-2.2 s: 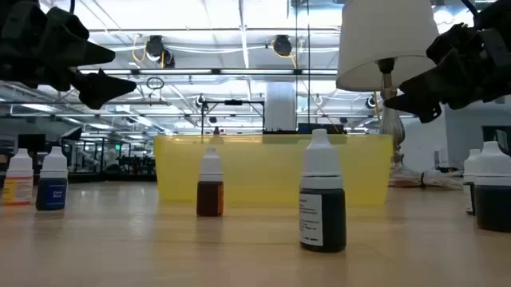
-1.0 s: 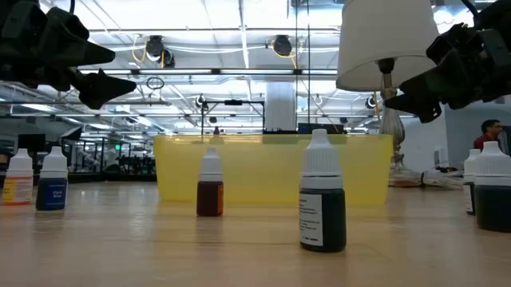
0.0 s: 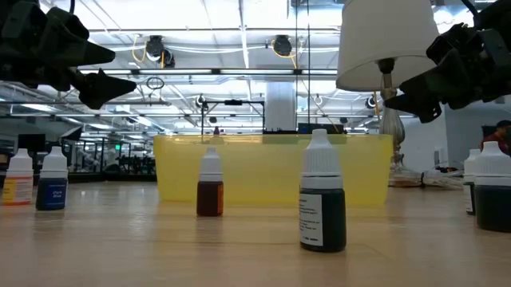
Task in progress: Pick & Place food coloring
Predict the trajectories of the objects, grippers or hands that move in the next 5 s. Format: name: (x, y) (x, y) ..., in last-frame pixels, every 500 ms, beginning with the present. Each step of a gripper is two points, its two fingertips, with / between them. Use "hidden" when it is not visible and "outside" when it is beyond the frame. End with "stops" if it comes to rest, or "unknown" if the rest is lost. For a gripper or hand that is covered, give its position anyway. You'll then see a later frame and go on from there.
robot's right gripper: (397, 91)/(386, 103) (397, 91)/(386, 103) (397, 91)/(386, 103) (397, 91)/(386, 103) (394, 80)/(385, 98) (395, 60)/(384, 82) (406, 40)/(396, 63) (461, 110)/(457, 122) (493, 141)/(492, 147) outside outside/(509, 181)

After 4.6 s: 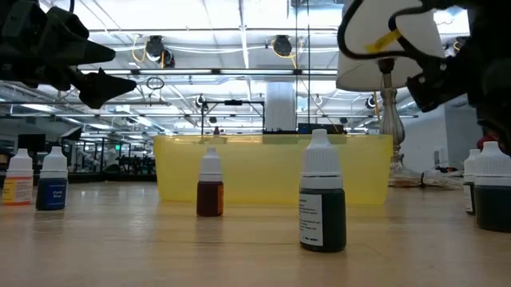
orange food coloring bottle: hidden hidden hidden (472, 142) (373, 53) (281, 53) hidden hidden hidden hidden hidden
robot's right gripper: outside outside/(509, 181) outside/(509, 181) (473, 157)/(471, 157) (356, 46)/(357, 50) (276, 60)/(277, 62) (308, 151)/(308, 151) (322, 177)/(321, 176) (322, 177)/(321, 173) (393, 98)/(395, 103) outside

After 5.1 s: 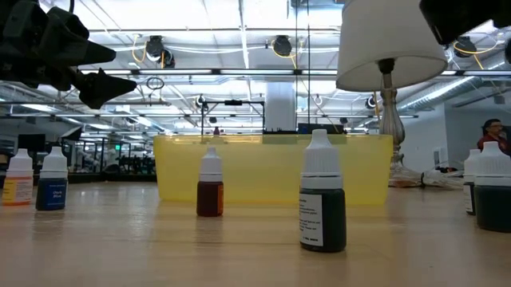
robot's right gripper: outside outside outside outside outside outside outside outside outside outside (502, 95)/(499, 101)

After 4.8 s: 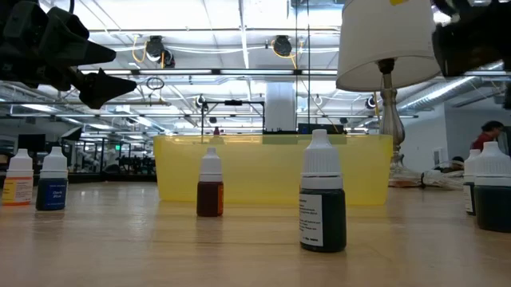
orange food coloring bottle: hidden hidden hidden (344, 152) (354, 179) stops
dark bottle with white label: (477, 183) (477, 183) (477, 183) (477, 183) (477, 183) (477, 183) (477, 183) (477, 183) (477, 183) (475, 183) (454, 139)
robot's right gripper: outside (375, 34)/(375, 39) (302, 64)/(302, 66) (340, 155)/(338, 155) (353, 178)/(348, 178) (347, 132)/(344, 136) (477, 117)/(469, 121) (479, 154)/(470, 156) (482, 193)/(473, 193) (479, 194)/(470, 194) (465, 169)/(461, 170)

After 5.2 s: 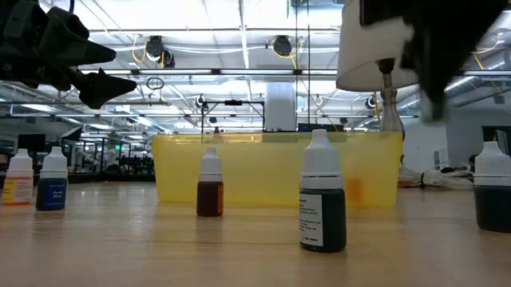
dark bottle with white label: (434, 95) (354, 69) hidden hidden hidden hidden hidden hidden hidden hidden hidden
dark bottle with blue label: (494, 188) (494, 188) (494, 188) (494, 188) (494, 188) (494, 188) (494, 188) (472, 187) stops
robot's right gripper: (417, 93)/(415, 97) (299, 21)/(300, 25) (328, 117)/(327, 120) (348, 169)/(347, 170) (348, 178)/(347, 179) (338, 135)/(338, 143) (465, 58)/(433, 88) outside/(506, 155) outside (484, 153)/(448, 161) (490, 200)/(450, 198)

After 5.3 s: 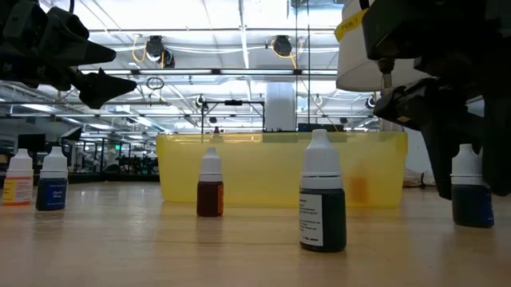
dark bottle with blue label: (472, 187) (409, 103) (347, 19) hidden hidden hidden hidden hidden hidden hidden hidden
robot's right gripper: (484, 196)/(445, 195) (469, 193)/(454, 193) (334, 20)/(330, 27) (337, 113)/(337, 115) (341, 160)/(340, 160) (332, 177)/(332, 178) (327, 171)/(328, 172) (330, 135)/(331, 140) (329, 50)/(330, 64) outside outside

